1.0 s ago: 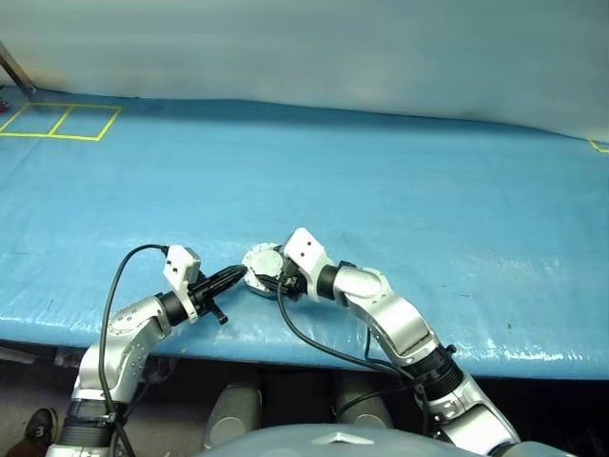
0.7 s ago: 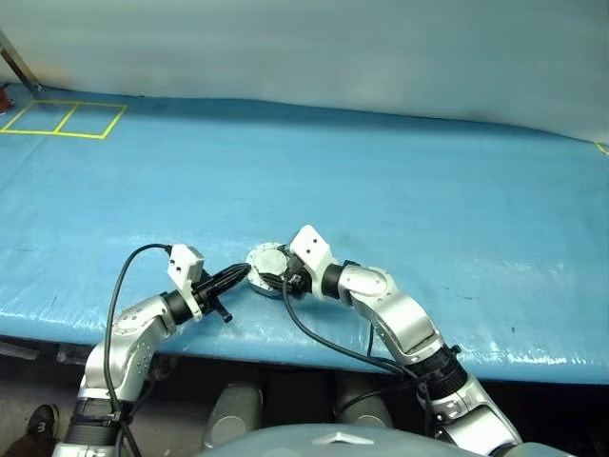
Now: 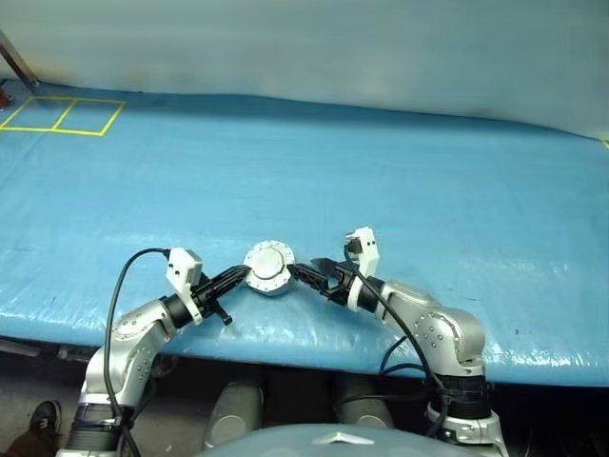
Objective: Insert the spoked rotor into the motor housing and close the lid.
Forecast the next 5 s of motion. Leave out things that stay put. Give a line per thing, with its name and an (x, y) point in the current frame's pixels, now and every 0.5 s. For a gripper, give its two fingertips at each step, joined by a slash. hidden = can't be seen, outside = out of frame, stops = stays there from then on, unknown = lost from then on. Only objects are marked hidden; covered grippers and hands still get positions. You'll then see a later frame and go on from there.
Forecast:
round silver motor housing: (269, 268) (269, 268) (265, 266) (265, 265) (270, 256) (274, 226) (261, 207) (242, 226) (244, 225) (234, 229) (196, 209)
left gripper: (247, 267)/(249, 269) (247, 267)/(249, 269) (244, 267)/(245, 270) (243, 265)/(245, 268) (238, 253)/(239, 257) (232, 233)/(234, 234) (240, 226)/(243, 218) (249, 224)/(254, 206) (249, 224)/(254, 208) (239, 228)/(243, 212) (198, 207)/(201, 192)
right gripper: (286, 267)/(311, 261) (274, 270)/(284, 277) (280, 267)/(285, 273) (279, 264)/(285, 271) (285, 254)/(289, 262) (292, 226)/(296, 235) (283, 209)/(288, 219) (265, 226)/(270, 235) (265, 225)/(272, 235) (270, 208)/(278, 221) (278, 212)/(284, 224)

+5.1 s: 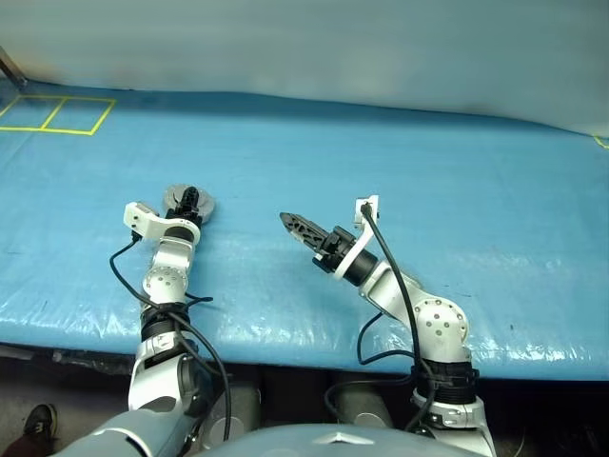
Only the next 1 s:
left gripper: (190, 203)/(193, 188) (150, 197)/(134, 203) (206, 215)/(211, 244)
right gripper: (280, 213)/(285, 225) (278, 224)/(291, 230) (310, 239)/(331, 226)

